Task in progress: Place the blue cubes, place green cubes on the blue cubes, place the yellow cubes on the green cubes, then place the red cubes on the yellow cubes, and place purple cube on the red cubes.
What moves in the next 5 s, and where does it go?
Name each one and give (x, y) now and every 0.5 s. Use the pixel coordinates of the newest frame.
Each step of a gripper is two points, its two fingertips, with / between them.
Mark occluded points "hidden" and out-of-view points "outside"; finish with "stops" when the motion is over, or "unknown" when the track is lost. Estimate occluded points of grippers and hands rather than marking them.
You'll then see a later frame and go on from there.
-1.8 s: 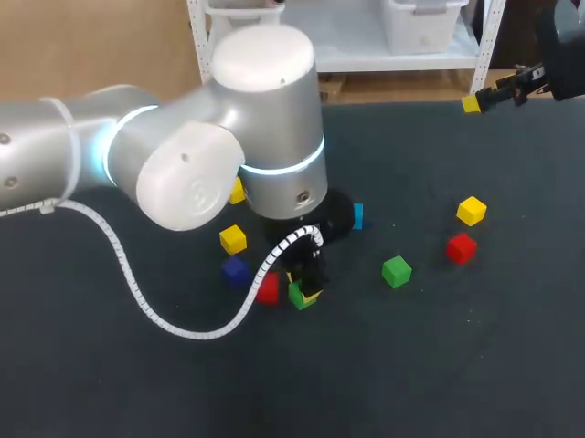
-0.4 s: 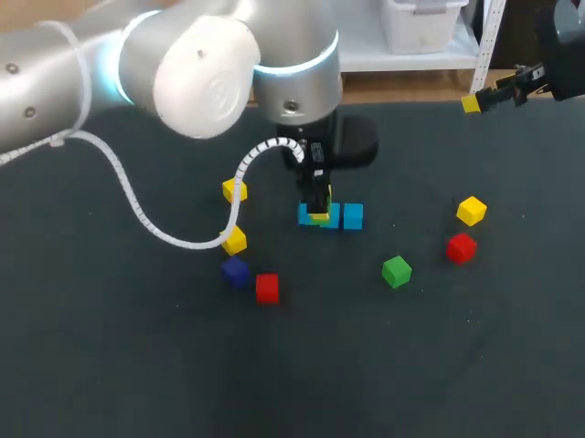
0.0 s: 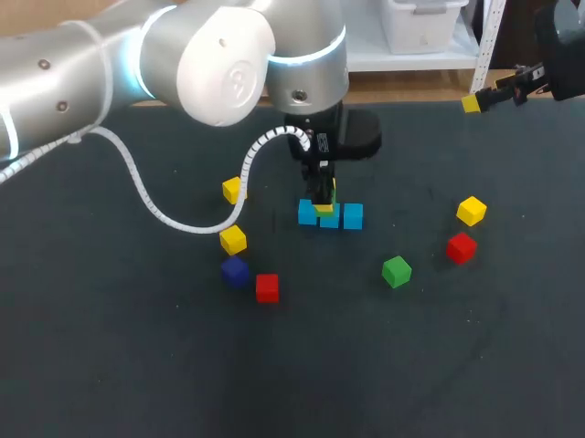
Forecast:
robot's left gripper: (328, 193)/(326, 207) (323, 189)/(320, 202) (321, 185)/(319, 198) (320, 188)/(319, 200) (319, 188)/(318, 201) (319, 191)/(318, 204) (318, 195)/(317, 207) (320, 193)/(319, 205) (320, 192)/(319, 205) (320, 192)/(319, 205) (319, 177)/(318, 210)

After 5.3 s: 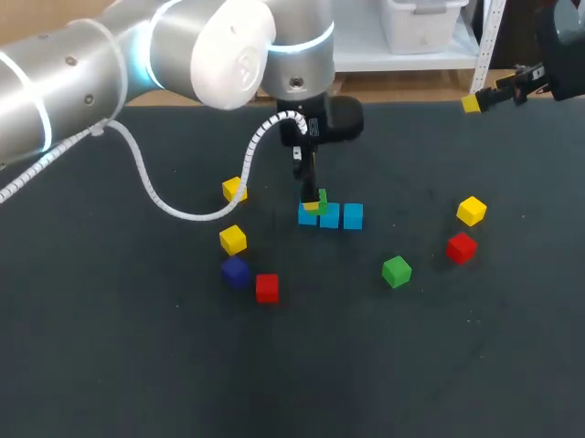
robot's left gripper: (309, 168)/(311, 205) (309, 175)/(314, 213) (310, 175)/(315, 212) (313, 186)/(313, 202) (312, 188)/(312, 201) (312, 190)/(312, 202) (312, 193)/(312, 205) (311, 192)/(311, 205) (313, 178)/(315, 212) (293, 137)/(305, 173) (242, 111)/(271, 147)

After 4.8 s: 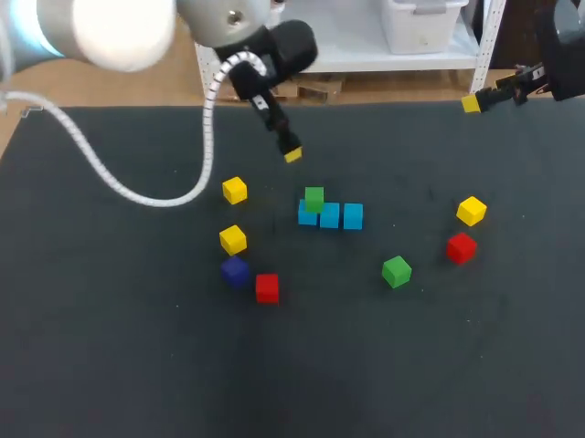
green cube: (397, 272) (397, 272) (397, 272) (397, 272) (397, 272) (397, 272) (397, 272) (399, 271) (400, 271) (402, 270) (398, 232)
robot's left gripper: (270, 120)/(292, 156) (197, 102)/(237, 136) (146, 111)/(193, 138) (142, 117)/(189, 142) stops
robot's right gripper: (467, 106)/(498, 89) (467, 106)/(498, 89) (467, 106)/(498, 89) (467, 106)/(498, 89) (467, 106)/(498, 89) (445, 144)/(469, 120) (405, 218)/(426, 187) (393, 259)/(423, 226) (389, 272)/(419, 247) (397, 275)/(407, 264) (403, 231)/(405, 218)

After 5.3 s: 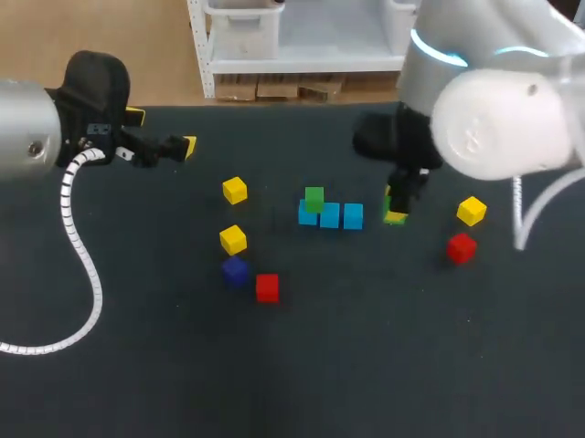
green cube: (395, 210) (367, 203) (354, 200) (346, 199) stops
robot's right gripper: (393, 217)/(392, 204) (363, 210)/(362, 197) (351, 208)/(349, 196) (344, 206)/(342, 194) (342, 205)/(342, 194) (341, 204)/(341, 193) (343, 208)/(343, 196) (341, 216)/(342, 192) (351, 210)/(353, 178) (354, 207)/(354, 193) (354, 207)/(354, 194)

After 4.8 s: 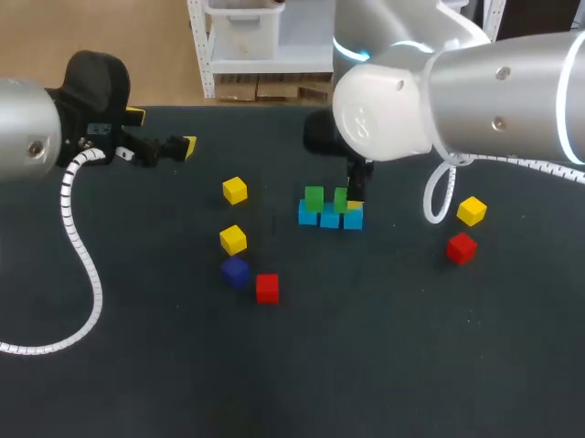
robot's right gripper: (354, 207)/(354, 193) (355, 207)/(355, 195) (355, 208)/(354, 195) (356, 211)/(355, 198) (355, 212)/(354, 198) (354, 221)/(351, 185) (362, 205)/(364, 168) (402, 188)/(419, 157) (434, 191)/(464, 167) (460, 209)/(490, 185) (457, 213)/(484, 189)

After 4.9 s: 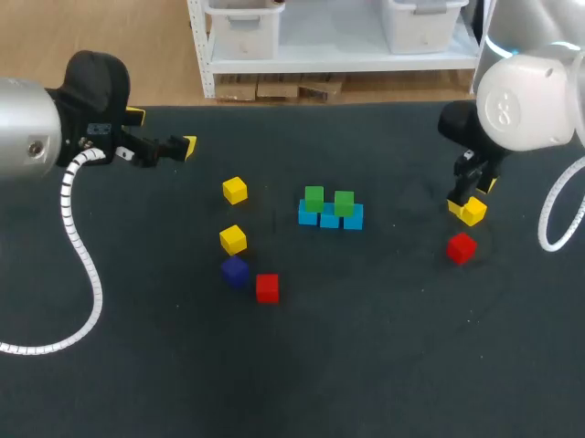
robot's left gripper: (141, 119)/(189, 144) (141, 119)/(189, 144) (141, 119)/(189, 144) (141, 119)/(189, 144) (141, 119)/(189, 144) (141, 119)/(189, 144) (144, 117)/(190, 148) (175, 136)/(208, 177) (215, 174)/(239, 216) (223, 207)/(248, 246) (219, 209)/(245, 245)
robot's right gripper: (459, 213)/(483, 193) (451, 205)/(479, 179) (443, 170)/(474, 147) (480, 125)/(519, 107) (501, 122)/(542, 107) stops

